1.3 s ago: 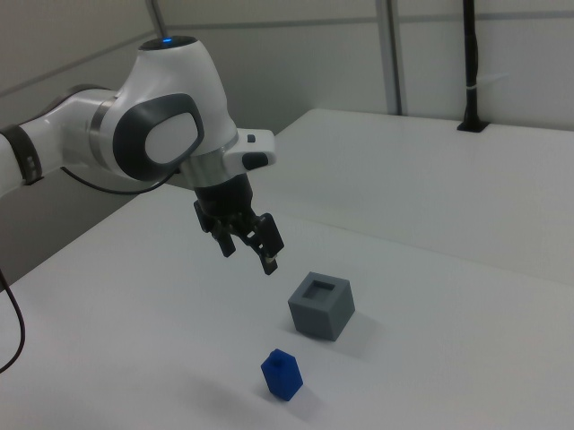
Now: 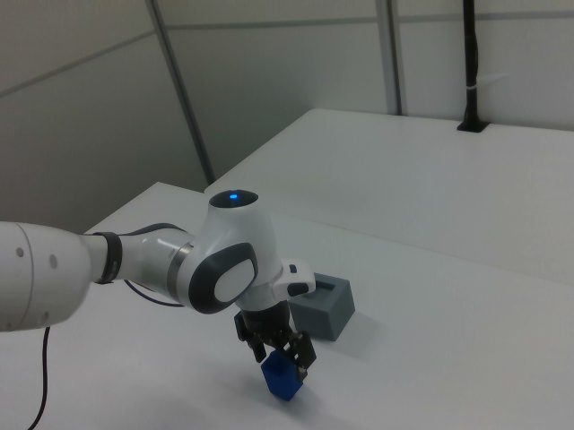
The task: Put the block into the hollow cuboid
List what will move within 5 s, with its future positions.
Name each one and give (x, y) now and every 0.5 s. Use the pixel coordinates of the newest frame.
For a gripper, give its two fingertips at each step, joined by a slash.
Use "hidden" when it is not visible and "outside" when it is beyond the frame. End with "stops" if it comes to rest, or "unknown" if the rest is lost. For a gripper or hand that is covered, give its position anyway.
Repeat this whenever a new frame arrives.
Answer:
blue block: (282, 374) (285, 337) (288, 300) (302, 278) (325, 267) (317, 276) (308, 285) (307, 289) (310, 288) (305, 288) (300, 287)
gray hollow cuboid: (321, 306) (321, 306) (321, 306) (321, 306) (321, 306) (318, 310) (314, 314) (313, 316) (313, 316) (309, 315) (306, 313)
gripper: (302, 377)/(264, 360) (294, 378)/(268, 367) (292, 311)/(271, 304) (322, 268)/(301, 262) (335, 266)/(315, 261) (324, 270)/(304, 266) (314, 288)/(293, 283) (318, 289)/(297, 285) (322, 287)/(300, 284) (317, 285)/(295, 283) (310, 284)/(289, 280)

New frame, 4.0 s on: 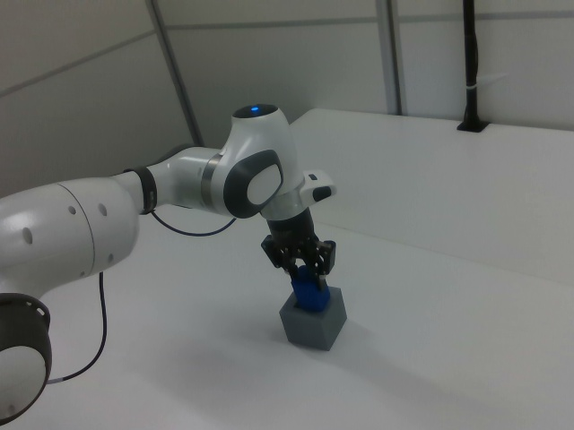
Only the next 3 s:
blue block: (310, 288) (305, 288) (300, 287) stops
gray hollow cuboid: (313, 316) (309, 315) (306, 313) stops
gripper: (322, 287)/(300, 284) (317, 285)/(295, 283) (310, 284)/(289, 280) (306, 284)/(284, 281) (305, 286)/(283, 281) (308, 286)/(287, 282) (312, 282)/(278, 273)

